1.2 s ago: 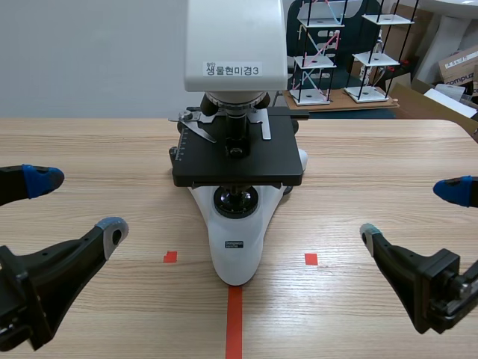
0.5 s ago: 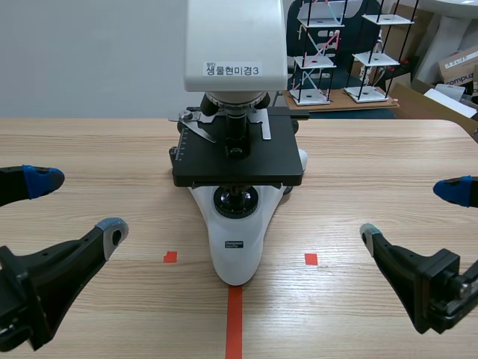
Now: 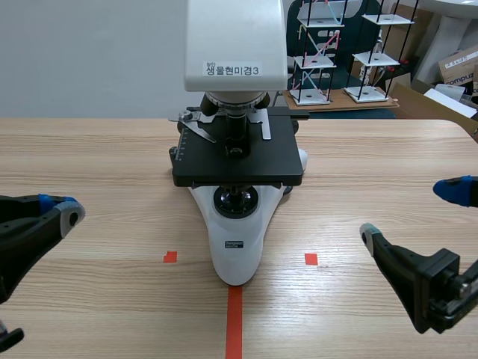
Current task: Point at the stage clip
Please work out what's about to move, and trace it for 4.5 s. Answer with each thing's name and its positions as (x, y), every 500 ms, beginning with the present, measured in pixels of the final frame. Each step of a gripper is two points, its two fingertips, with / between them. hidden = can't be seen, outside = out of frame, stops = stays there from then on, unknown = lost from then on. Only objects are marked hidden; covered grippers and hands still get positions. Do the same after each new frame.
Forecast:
robot's left gripper: (71, 206)/(71, 206) (32, 129)/(32, 129) (83, 80)/(83, 80) (132, 90)/(132, 90) (130, 99)/(130, 99) stops

